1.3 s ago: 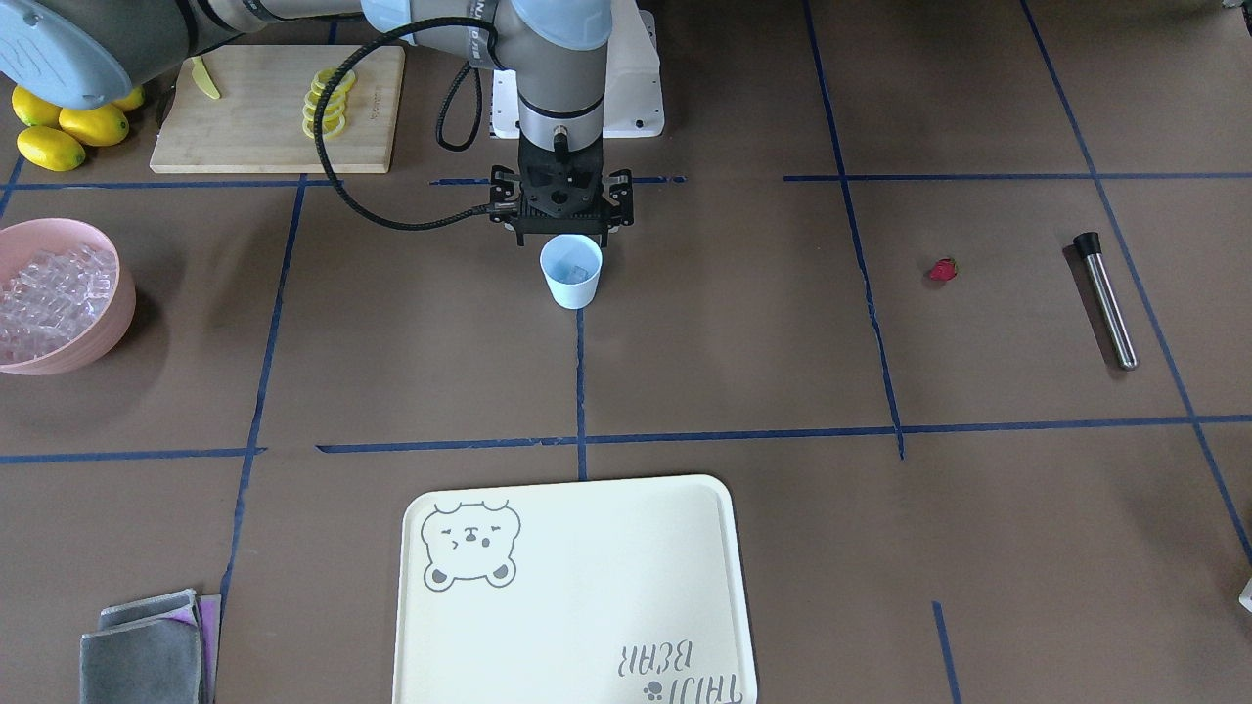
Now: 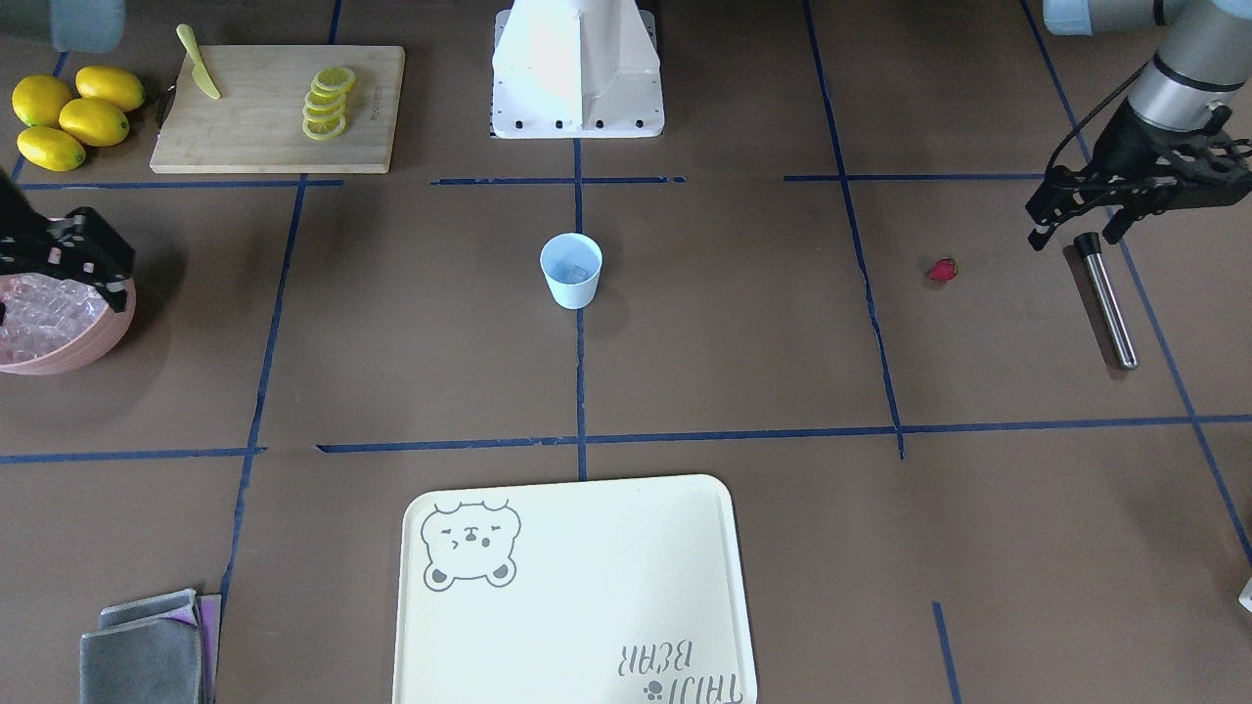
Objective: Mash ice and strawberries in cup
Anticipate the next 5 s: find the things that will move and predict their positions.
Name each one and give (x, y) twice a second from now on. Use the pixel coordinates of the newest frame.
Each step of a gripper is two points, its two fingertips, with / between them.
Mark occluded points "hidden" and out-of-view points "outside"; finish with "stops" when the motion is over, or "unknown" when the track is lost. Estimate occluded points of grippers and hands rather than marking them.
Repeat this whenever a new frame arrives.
red strawberry: (943, 270) (943, 270) (943, 270) (943, 270) (943, 270) (946, 270) (927, 260) (899, 246) (871, 232) (762, 231) (638, 236)
robot's left gripper: (1108, 241)/(1038, 245) (1021, 258)/(957, 264) (988, 270)/(928, 275) (976, 268)/(919, 272) (970, 270)/(923, 274) (966, 272)/(928, 275) (959, 274)/(933, 277) (946, 251)/(924, 252) (872, 229)/(848, 231) (740, 213)/(714, 216) (637, 244)/(611, 248)
robot's right gripper: (132, 310)/(21, 324) outside outside outside outside outside outside outside outside outside outside

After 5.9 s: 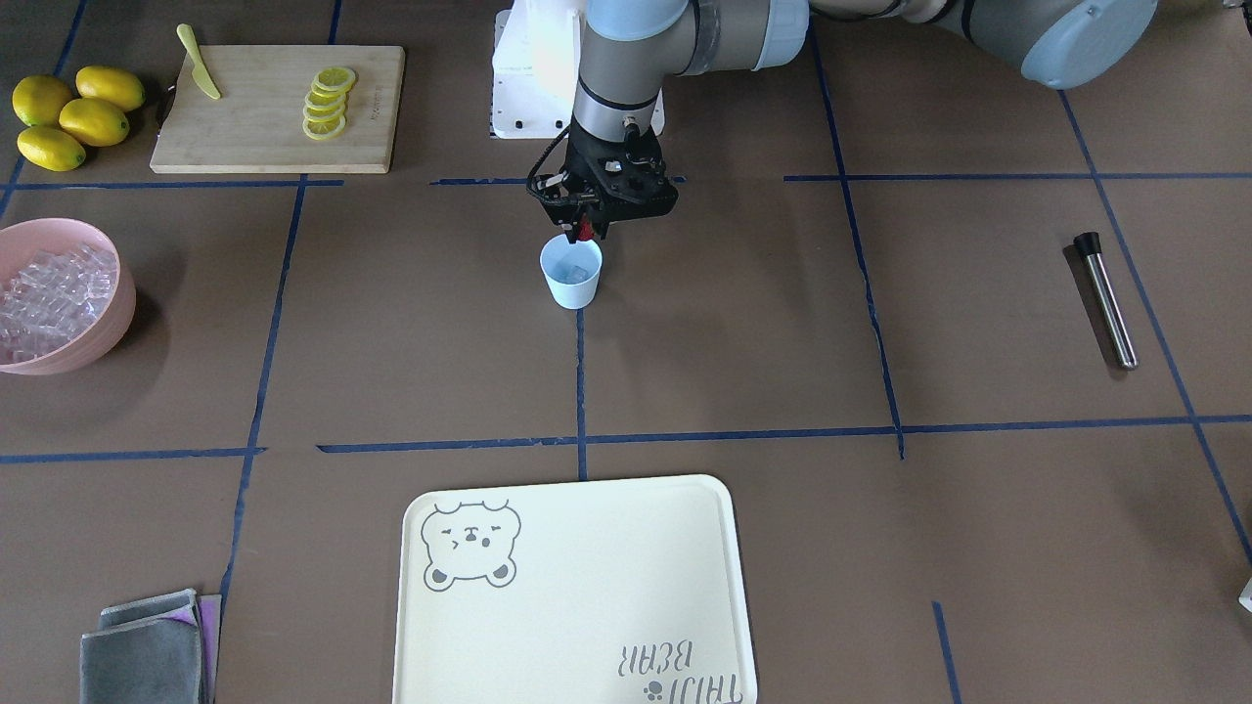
red strawberry: (585, 231) (579, 250) (573, 269) stops
robot's left gripper: (590, 237)/(566, 240) (579, 248)/(555, 251) (583, 250)/(550, 253) (611, 246)/(542, 251) (699, 248)/(626, 250) (876, 268)/(798, 265) (1082, 257)/(1000, 252) (1161, 278)/(1084, 273) (1182, 320)/(1112, 315) (1187, 334)/(1122, 333) (1181, 335)/(1119, 338)

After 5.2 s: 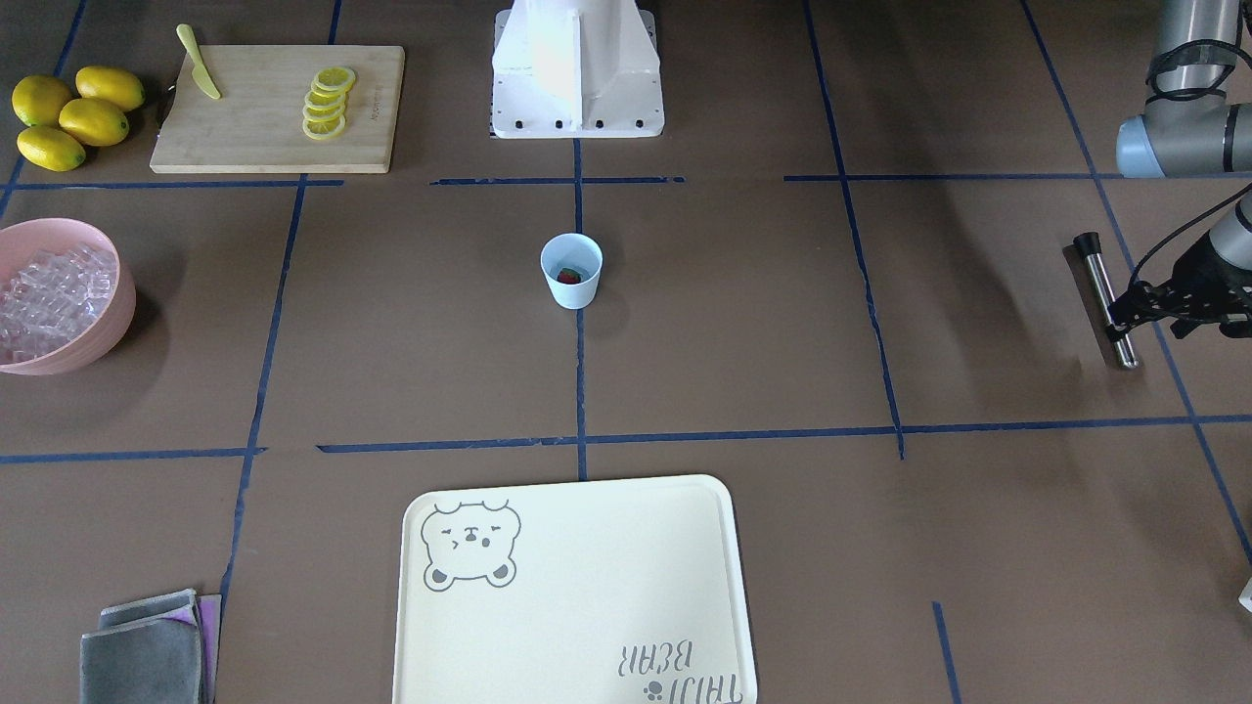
steel muddler with black tip: (1105, 299) (1105, 299) (1105, 299) (1103, 298) (1099, 296) (1096, 293) (1048, 243) (1000, 193) (909, 138) (805, 83) (713, 64)
robot's left gripper: (1174, 335)/(1112, 337) (1156, 333)/(1094, 333) (1149, 332)/(1087, 332) (1144, 331)/(1085, 331) (1122, 335)/(1097, 335) (1110, 332)/(1090, 331) (1114, 302)/(1089, 296) (1055, 237)/(1023, 226) (890, 137)/(859, 121) (784, 70)/(754, 51) (701, 73)/(672, 58)

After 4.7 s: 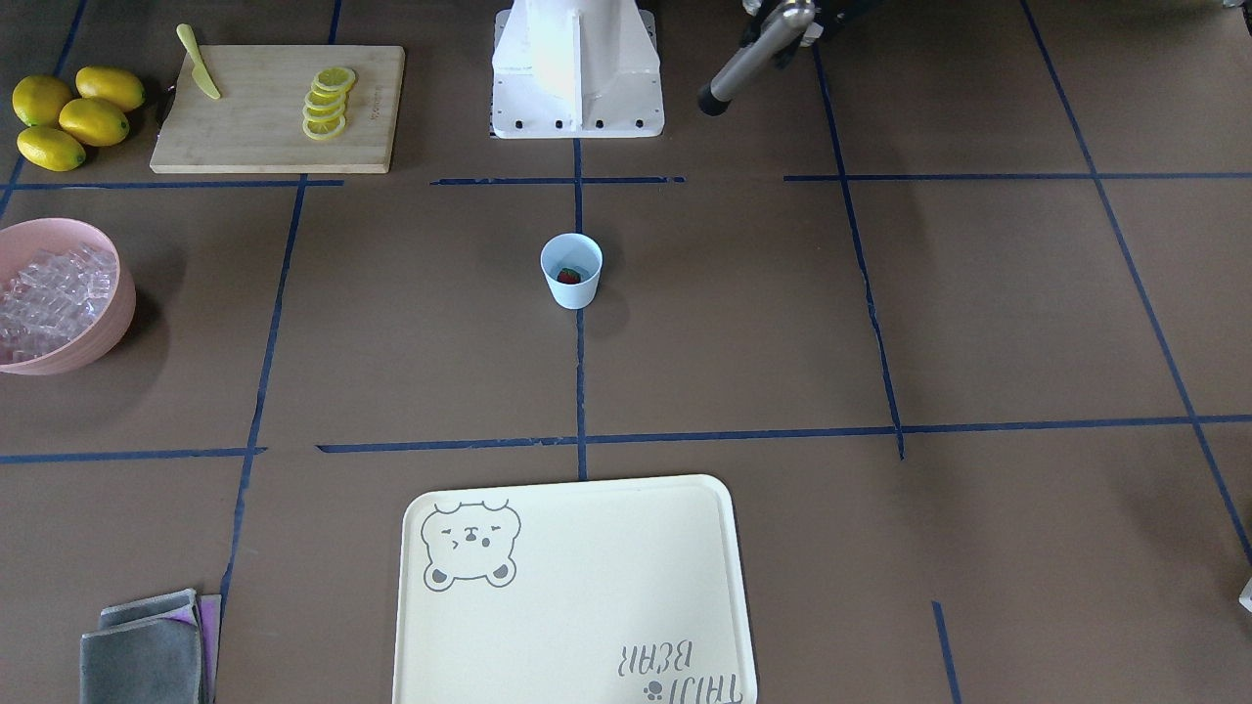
steel muddler with black tip: (755, 57) (674, 71) (640, 115) (612, 163) (584, 210) (579, 226) (578, 235) (571, 246) (570, 244) (568, 241) (581, 239)
robot's left gripper: (736, 66)/(707, 49) (683, 76)/(655, 60) (635, 143)/(610, 128) (614, 164)/(589, 150) (587, 218)/(563, 204) (584, 233)/(562, 218) (582, 240)/(560, 226) (576, 246)/(554, 232) (576, 254)/(555, 241) (576, 255)/(555, 242) (570, 225)/(548, 210)

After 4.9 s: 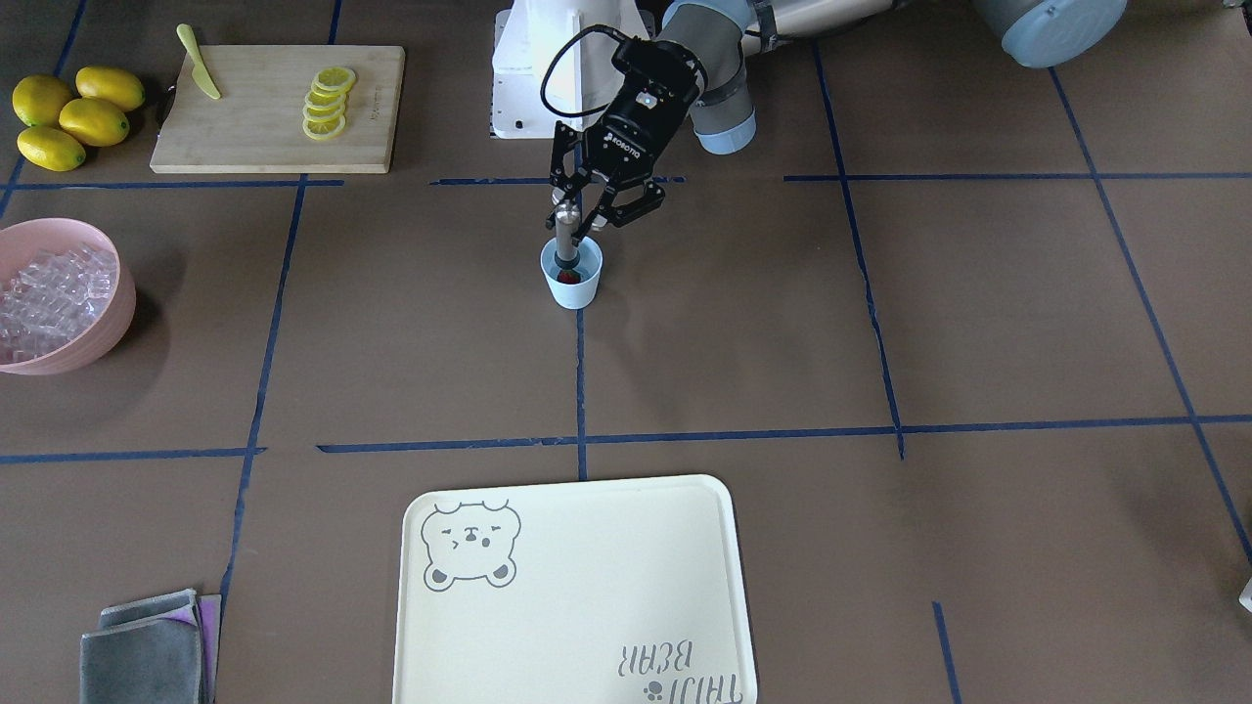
steel muddler with black tip: (567, 239) (623, 242) (680, 245) (771, 265) (882, 286) (966, 278) (1049, 269) (1085, 278) (1107, 287) stops
robot's left gripper: (570, 241)/(549, 227) (575, 180)/(551, 163) (642, 215)/(618, 195) (778, 296)/(755, 277) (900, 320)/(880, 307) (1022, 311)/(1004, 306) (1077, 309)/(1061, 307) (1104, 317)/(1086, 314) (1125, 324)/(1106, 322) (1135, 326)/(1116, 324) (1160, 324)/(1108, 321)

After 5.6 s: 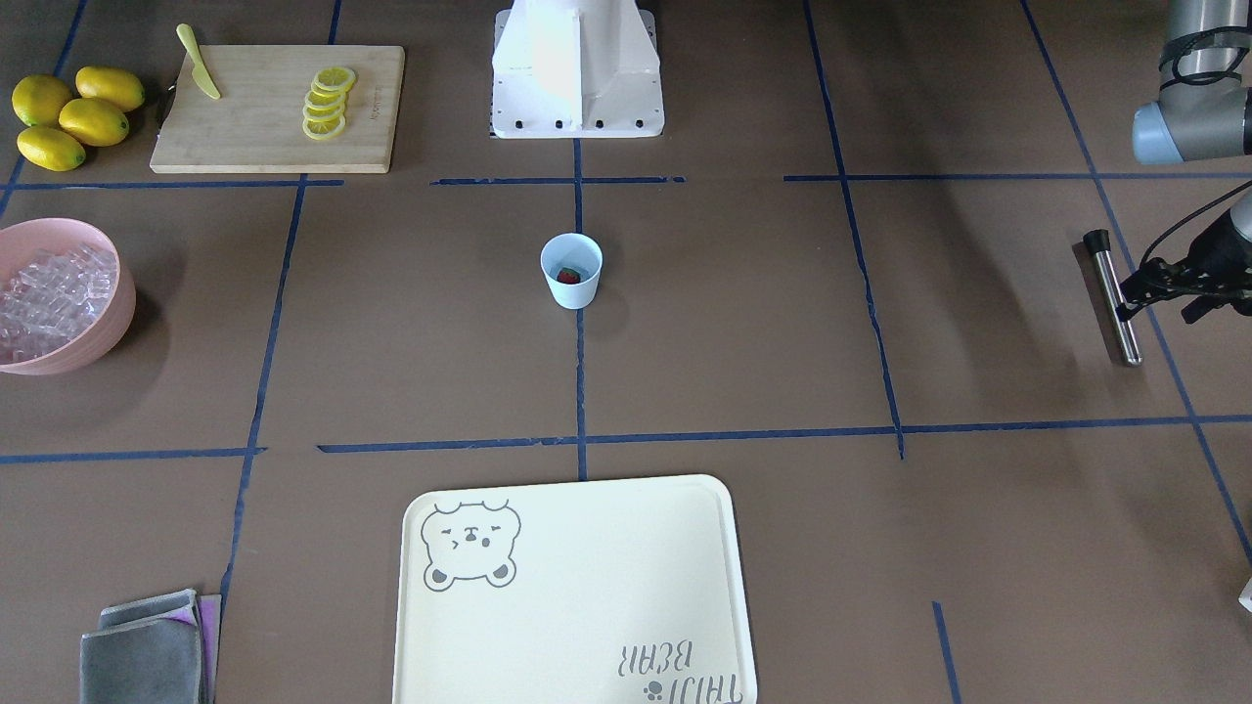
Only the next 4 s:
robot's left gripper: (1185, 319)/(1122, 317) outside/(1205, 300) outside outside outside outside outside stops

